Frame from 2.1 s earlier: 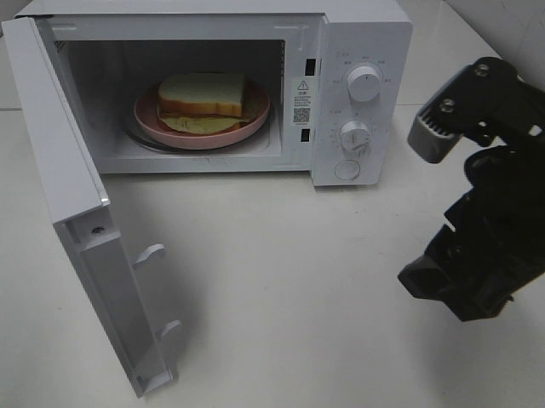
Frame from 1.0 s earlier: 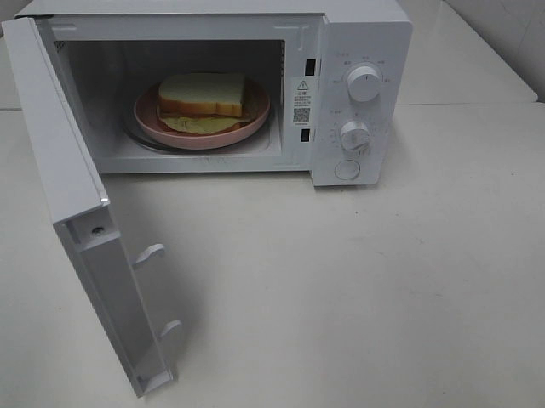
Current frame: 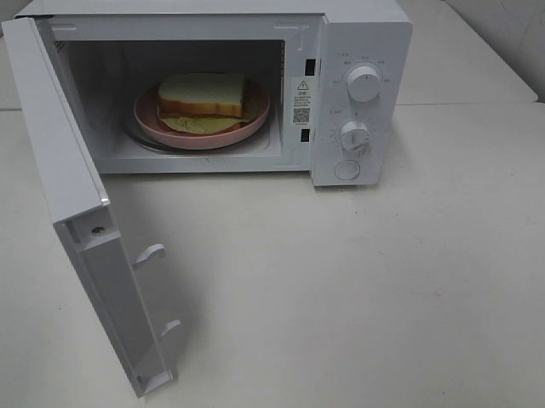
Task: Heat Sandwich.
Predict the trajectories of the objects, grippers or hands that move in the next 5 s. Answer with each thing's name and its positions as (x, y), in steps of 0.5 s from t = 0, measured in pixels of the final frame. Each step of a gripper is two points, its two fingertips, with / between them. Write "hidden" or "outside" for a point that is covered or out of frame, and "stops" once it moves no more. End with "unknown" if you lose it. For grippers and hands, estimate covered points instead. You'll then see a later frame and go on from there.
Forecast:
white microwave door: (82, 192) (82, 192) (82, 192) (82, 192) (82, 192) (82, 192) (82, 192) (82, 192) (82, 192) (85, 191) (112, 169)
left gripper: outside outside outside outside outside outside outside outside outside (56, 126)/(53, 121) (84, 120)/(80, 115)

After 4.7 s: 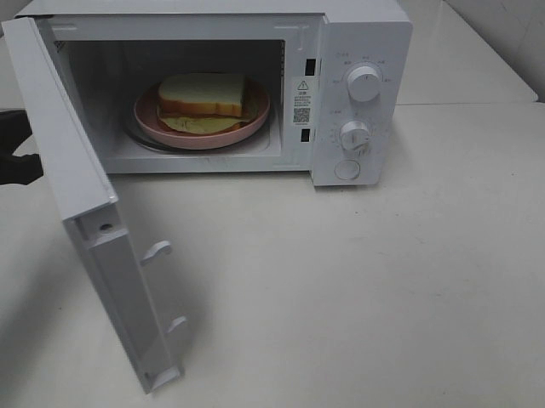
white microwave door: (87, 190) (129, 155) (172, 119) (180, 110) stops
left gripper: (56, 126)/(53, 121) (103, 116)/(98, 111) (149, 106)/(144, 101) (194, 100)/(189, 95) (239, 95)/(233, 91) (267, 93)/(261, 89) (267, 94)/(261, 90) (254, 94)/(248, 91) (261, 132)/(253, 127) (255, 187)/(247, 182) (191, 212)/(182, 209)

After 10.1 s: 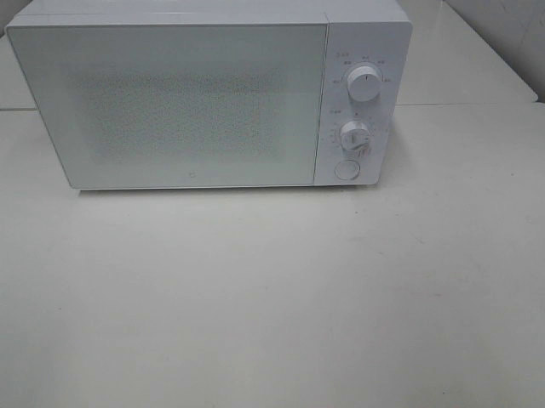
right gripper: outside outside outside (516, 107)/(536, 95) (504, 92)/(535, 88) (441, 123)/(479, 123) (402, 152)/(444, 154) (374, 164)/(420, 166) (355, 163)/(404, 165) (337, 147)/(385, 147) (331, 139)/(378, 138)

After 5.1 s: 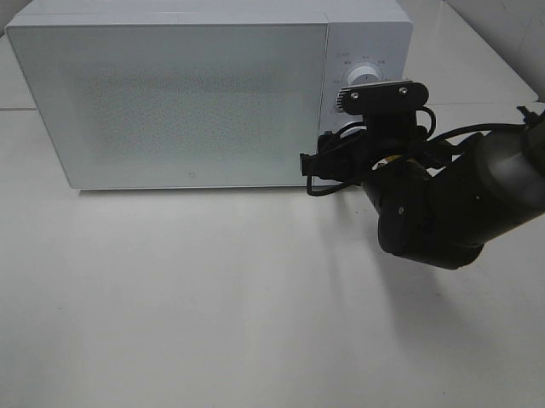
right gripper: (330, 138)/(377, 137) (335, 138)/(374, 137) (339, 138)/(370, 137) (344, 138)/(367, 137) (346, 134)/(365, 140) (348, 130)/(363, 144) (351, 127)/(360, 147) (355, 126)/(356, 147) (359, 126)/(351, 147) (362, 122)/(350, 153) (364, 118)/(351, 160)

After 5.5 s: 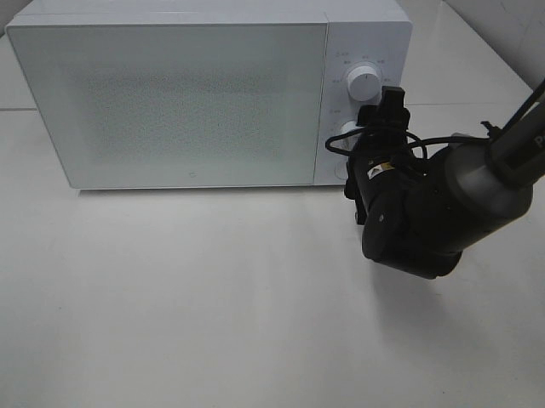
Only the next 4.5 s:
right gripper: (366, 113)/(352, 167) (348, 116)/(353, 173) (340, 183)/(343, 190) (339, 253)/(344, 222) (394, 326)/(412, 288) outside outside outside outside outside

